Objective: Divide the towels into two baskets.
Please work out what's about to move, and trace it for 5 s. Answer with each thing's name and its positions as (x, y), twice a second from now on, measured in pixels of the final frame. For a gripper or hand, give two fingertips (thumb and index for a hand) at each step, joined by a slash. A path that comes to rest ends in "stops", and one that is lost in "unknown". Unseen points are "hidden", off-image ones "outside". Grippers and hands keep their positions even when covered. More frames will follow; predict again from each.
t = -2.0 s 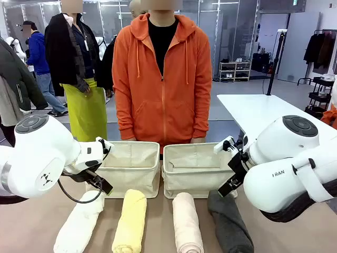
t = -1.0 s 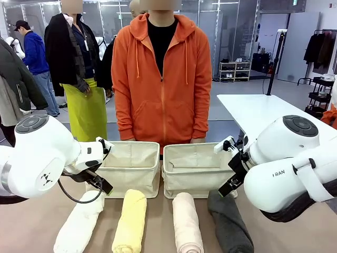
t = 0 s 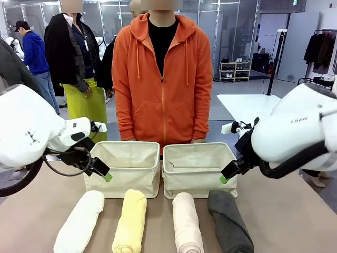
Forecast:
hand on the left: (136, 149)/(132, 157) (136, 149)/(132, 157) (135, 149)/(131, 157) (135, 149)/(131, 157) (137, 149)/(133, 157) (142, 147)/(138, 155) (142, 146)/(137, 153) (141, 148)/(137, 155) (127, 147)/(123, 154) stops
hand on the right: (191, 150)/(194, 157) (191, 150)/(194, 157) (191, 150)/(194, 157) (191, 150)/(194, 157) (186, 134)/(190, 143) (193, 135)/(199, 147) (194, 135)/(201, 148) (192, 135)/(200, 148) (189, 137)/(197, 149) stops
robot's left gripper: (109, 178)/(93, 173) (86, 154)/(81, 164) (11, 144)/(10, 161) outside stops
robot's right gripper: (241, 173)/(223, 180) (252, 170)/(242, 160) (330, 168)/(328, 146) outside outside outside outside (336, 176)/(324, 156) (280, 187)/(261, 173) (258, 197)/(235, 189) (244, 209)/(221, 203)

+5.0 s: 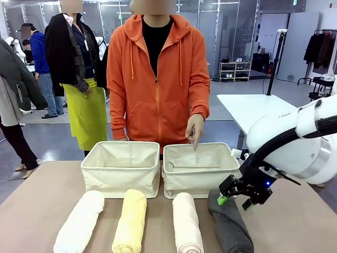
dark gray rolled towel: (230, 223) (231, 223) (230, 224) (230, 222) (241, 201) (242, 193) (232, 180) (210, 157) (200, 150) (197, 161) (196, 166)
hand on the right: (187, 137)/(195, 150) (185, 137)/(193, 151) (184, 138)/(193, 151) (185, 139)/(195, 152) (183, 135)/(192, 149) (183, 134)/(192, 149) (184, 134)/(193, 148) (186, 133)/(194, 147) (188, 133)/(194, 145) (191, 147)/(194, 154) (191, 148)/(194, 155)
robot's right gripper: (244, 209)/(221, 203) (238, 219)/(214, 215) (230, 224)/(217, 223) (229, 218)/(219, 218) (238, 196)/(231, 201) (234, 183)/(230, 190) (232, 180)/(229, 188) (203, 155)/(204, 162) (194, 149)/(195, 155) (192, 154)/(194, 166) (191, 150)/(193, 165)

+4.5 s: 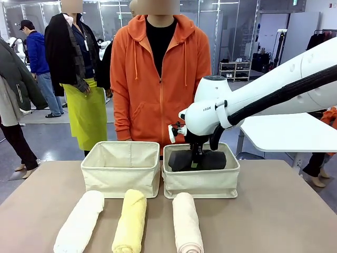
dark gray rolled towel: (197, 161) (196, 166) (195, 172) stops
hand on the left: (132, 149)/(128, 157) (131, 149)/(127, 156) (130, 149)/(126, 156) (130, 148)/(125, 156) (128, 148)/(124, 155) (127, 148)/(123, 155) (127, 148)/(123, 155) (124, 145)/(120, 152) (122, 133)/(117, 142) (125, 130)/(120, 141) (125, 132)/(120, 143)
hand on the right: (191, 147)/(194, 154) (191, 148)/(194, 155) (191, 149)/(194, 156) (190, 149)/(194, 157) (189, 149)/(193, 157) (189, 149)/(192, 157) (187, 149)/(191, 157) (190, 148)/(194, 155) (203, 146)/(207, 153) (210, 144)/(213, 152) (208, 146)/(211, 153)
robot's right gripper: (192, 154)/(194, 166) (191, 150)/(193, 165) (191, 150)/(193, 165) (191, 150)/(193, 165) (193, 145)/(195, 160) (225, 150)/(221, 158) (307, 175)/(309, 167) outside outside stops

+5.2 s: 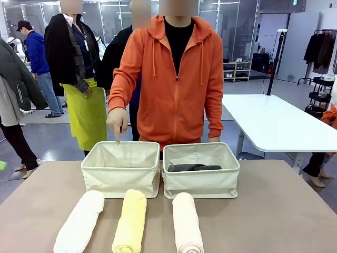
white rolled towel: (79, 223) (79, 223) (79, 223) (79, 224) (79, 224) (79, 224) (77, 222) (75, 220) (73, 214) (76, 192) (87, 167)
hand on the left: (124, 132)/(118, 144) (122, 134)/(117, 146) (121, 135)/(116, 149) stops
hand on the right: (207, 148)/(211, 155) (200, 148)/(204, 155) (193, 148)/(197, 155) stops
robot's left gripper: (1, 168)/outside (52, 187)/(36, 191) (75, 191)/(54, 191) (92, 204)/(71, 204) (95, 218)/(78, 218) (91, 219)/(85, 219) (93, 218)/(84, 218) (93, 217)/(85, 214) (89, 212)/(84, 206) (90, 195)/(91, 186) (98, 170)/(100, 161)

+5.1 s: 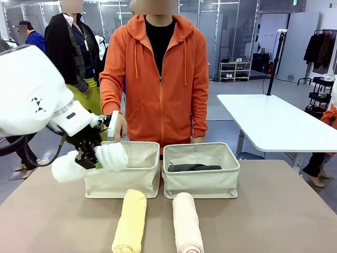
white rolled towel: (90, 162) (104, 152) (116, 144) (119, 150) (122, 153) (128, 162) (131, 167) stops
hand on the left: (124, 137)/(118, 150) (126, 132)/(120, 146) (128, 131)/(123, 143) (132, 138)/(127, 147) (135, 144)/(131, 151) (136, 147)/(132, 154) (134, 148)/(130, 155) stops
hand on the right: (191, 148)/(194, 155) (191, 149)/(195, 156) (192, 149)/(196, 157) (197, 149)/(200, 157) (198, 149)/(202, 156) (196, 148)/(200, 155) (193, 148)/(197, 155) stops
robot's left gripper: (101, 166)/(104, 157) (120, 149)/(122, 142) (125, 147)/(127, 141) (127, 154)/(128, 148) (130, 156)/(132, 148) (129, 157)/(131, 146) (129, 157)/(132, 145) (129, 157)/(132, 145) (130, 156)/(132, 144) (118, 141)/(120, 142) (50, 145)/(57, 158)

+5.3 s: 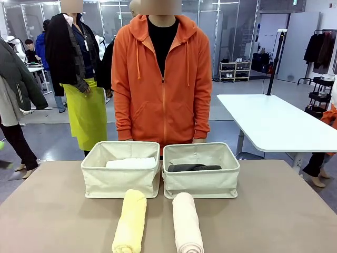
hand on the left: (134, 149)/(130, 157) (127, 139)/(123, 147) (121, 129)/(117, 137) (127, 131)/(120, 143) (124, 130)/(117, 141) (116, 128)/(111, 140) (116, 129)/(111, 142) (116, 131)/(111, 144) (116, 133)/(111, 145) stops
hand on the right: (192, 149)/(196, 157) (199, 148)/(203, 156) (206, 148)/(210, 155) (209, 144)/(212, 152) (207, 146)/(211, 153) (187, 148)/(191, 155) stops
robot's left gripper: (0, 150)/(8, 167) outside outside outside outside (35, 168)/(26, 184) (89, 183)/(73, 194) (127, 206)/(107, 214) (137, 216)/(116, 224) (138, 221)/(121, 228) (136, 226)/(129, 228)

